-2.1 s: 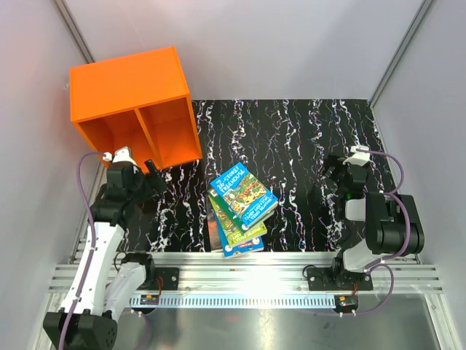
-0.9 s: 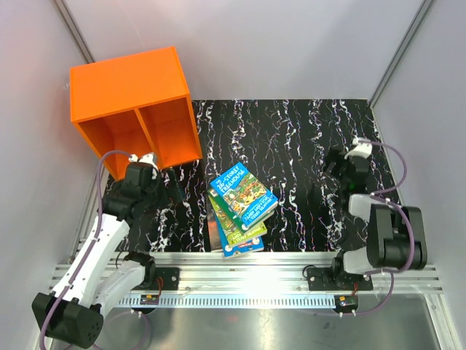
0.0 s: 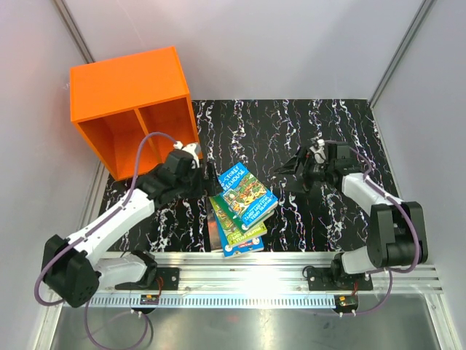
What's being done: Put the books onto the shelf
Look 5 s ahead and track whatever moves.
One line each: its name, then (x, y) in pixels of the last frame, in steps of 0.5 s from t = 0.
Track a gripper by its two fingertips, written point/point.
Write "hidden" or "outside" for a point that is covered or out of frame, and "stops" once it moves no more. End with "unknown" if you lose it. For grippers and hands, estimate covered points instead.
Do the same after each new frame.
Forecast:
blue 26-Storey Treehouse book: (244, 195) (247, 195) (250, 194) (253, 193) (253, 194) (253, 194) (253, 189) (250, 179) (242, 182) (243, 188) (230, 193)
robot's left gripper: (199, 192)/(221, 189) (219, 195)/(241, 195) (230, 189)/(252, 190) (231, 187)/(253, 188) (232, 187)/(254, 188) (233, 187)/(255, 188) (224, 184)/(247, 186) (222, 172)/(240, 172) (241, 171)/(247, 171) (232, 167)/(236, 167) (232, 169)/(234, 169)
robot's right gripper: (274, 173)/(283, 188) (265, 181)/(275, 196) (264, 173)/(273, 188) (259, 180)/(268, 193) (258, 187)/(270, 199) (264, 191)/(264, 191) (265, 183)/(266, 184) (264, 170)/(264, 172) (255, 175)/(255, 177) (255, 183)/(255, 184) (252, 181)/(254, 185)

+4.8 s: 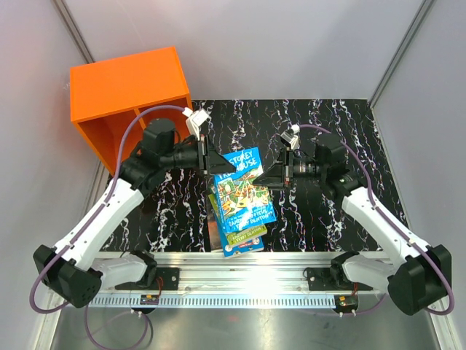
blue 26-Storey Treehouse book: (244, 190) (214, 197) (153, 198) (133, 183) (133, 165) (139, 147) (141, 142) (143, 140) stops
robot's left gripper: (234, 168)/(236, 169) (208, 177)/(211, 177) (134, 175)/(139, 175) (125, 167)/(130, 166) (121, 153)/(126, 151) (131, 137)/(136, 136) (132, 136)/(136, 135) (134, 130)/(138, 129) (123, 128)/(141, 123) (122, 131)/(143, 124) (142, 160)/(163, 150)
robot's right gripper: (254, 183)/(255, 185) (250, 167)/(262, 176) (290, 163)/(309, 173) (292, 176)/(312, 188) (296, 186)/(316, 197) (295, 192)/(315, 203) (297, 196)/(315, 209) (295, 200)/(314, 214) (293, 199)/(310, 213) (291, 199)/(308, 213) (274, 194)/(292, 206)

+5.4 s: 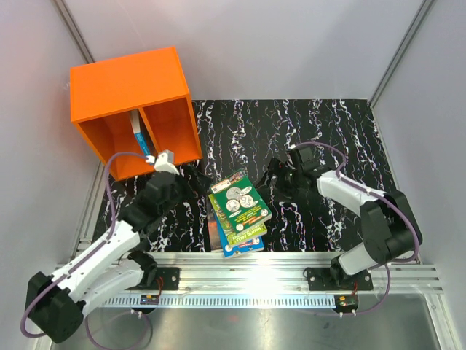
dark green book with coins: (240, 202) (243, 201) (247, 201) (248, 201) (246, 201) (250, 201) (250, 191) (238, 183) (225, 185) (197, 184) (155, 175)
robot's left gripper: (190, 186)/(210, 179) (212, 197)/(231, 190) (220, 194)/(239, 188) (221, 193)/(241, 188) (222, 194)/(242, 188) (219, 194)/(239, 190) (212, 177)/(231, 173) (216, 172)/(231, 168) (215, 164)/(217, 163) (182, 176)/(186, 176) (128, 176)/(133, 176)
robot's right gripper: (256, 189)/(274, 199) (255, 190)/(273, 200) (262, 181)/(281, 190) (259, 183)/(275, 195) (258, 195)/(261, 197) (263, 196)/(266, 197) (265, 184)/(268, 186) (252, 167)/(254, 169) (239, 181)/(240, 183) (227, 168)/(240, 179) (236, 187)/(252, 196)

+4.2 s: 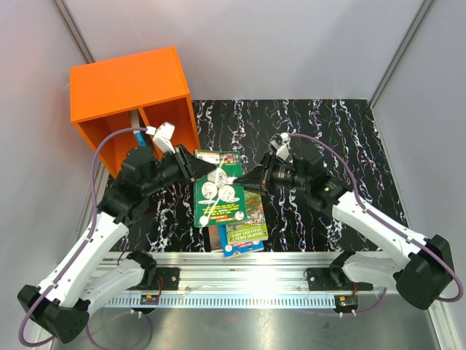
dark green book with coins: (220, 188) (178, 180) (136, 171) (113, 163) (121, 153) (127, 147) (133, 144) (134, 146) stops
robot's left gripper: (211, 166)/(214, 165) (148, 177)/(152, 177) (122, 173)/(126, 172) (102, 153)/(107, 151) (117, 141)/(121, 139) (124, 139)/(128, 137) (126, 132)/(130, 131) (113, 146)/(135, 138) (117, 152)/(138, 143) (120, 153)/(143, 145) (150, 171)/(169, 166)
robot's right gripper: (235, 182)/(237, 184) (230, 171)/(245, 180) (237, 192)/(254, 200) (241, 204)/(260, 211) (241, 208)/(259, 216) (241, 213)/(259, 220) (239, 217)/(256, 224) (238, 216)/(255, 223) (238, 215)/(254, 223) (238, 212)/(256, 219) (251, 198)/(269, 205)

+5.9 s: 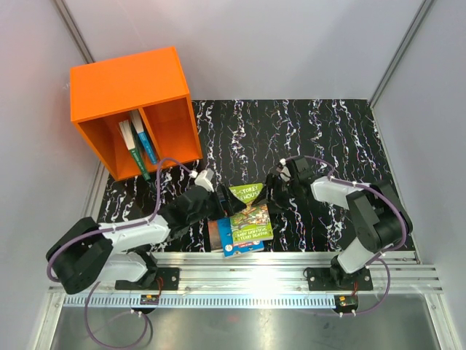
lime green 65-Storey Treehouse book: (250, 214) (246, 213) (243, 212) (237, 211) (210, 214) (179, 216) (135, 206) (122, 194) (120, 171) (120, 156) (120, 150)
robot's left gripper: (229, 209)/(245, 205) (231, 211)/(249, 208) (186, 168)/(205, 170) (217, 176)/(227, 183) (220, 186)/(222, 188) (174, 195)/(178, 196) (127, 188)/(132, 188) (115, 177)/(119, 176) (108, 155)/(112, 154) (116, 138)/(120, 137) (112, 135)/(116, 134)
robot's right gripper: (252, 205)/(262, 212) (260, 205)/(264, 207) (257, 191)/(260, 193) (246, 199)/(247, 200) (244, 201)/(246, 202) (243, 185)/(261, 188) (248, 193)/(269, 194) (251, 199)/(272, 197) (251, 203)/(272, 202) (248, 204)/(268, 203) (245, 205)/(264, 205)

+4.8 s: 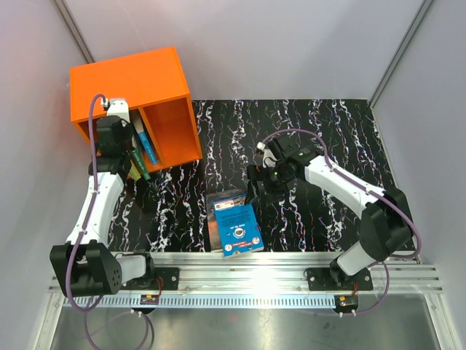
robot's left gripper: (115, 137)/(120, 137) (115, 141)/(120, 141) (93, 131)/(118, 127) (75, 135)/(101, 124) (93, 159)/(93, 159) (135, 180)/(135, 180) (147, 178)/(147, 178) (143, 161)/(143, 161) (140, 158)/(140, 158) (163, 167)/(163, 167) (192, 196)/(192, 196)
robot's right gripper: (246, 204)/(266, 203) (244, 206)/(264, 206) (244, 206)/(263, 208) (243, 207)/(262, 210) (243, 209)/(262, 212) (249, 217)/(268, 220) (250, 219)/(268, 221) (248, 220)/(267, 222) (247, 219)/(265, 221) (243, 213)/(262, 215) (244, 224)/(262, 231)

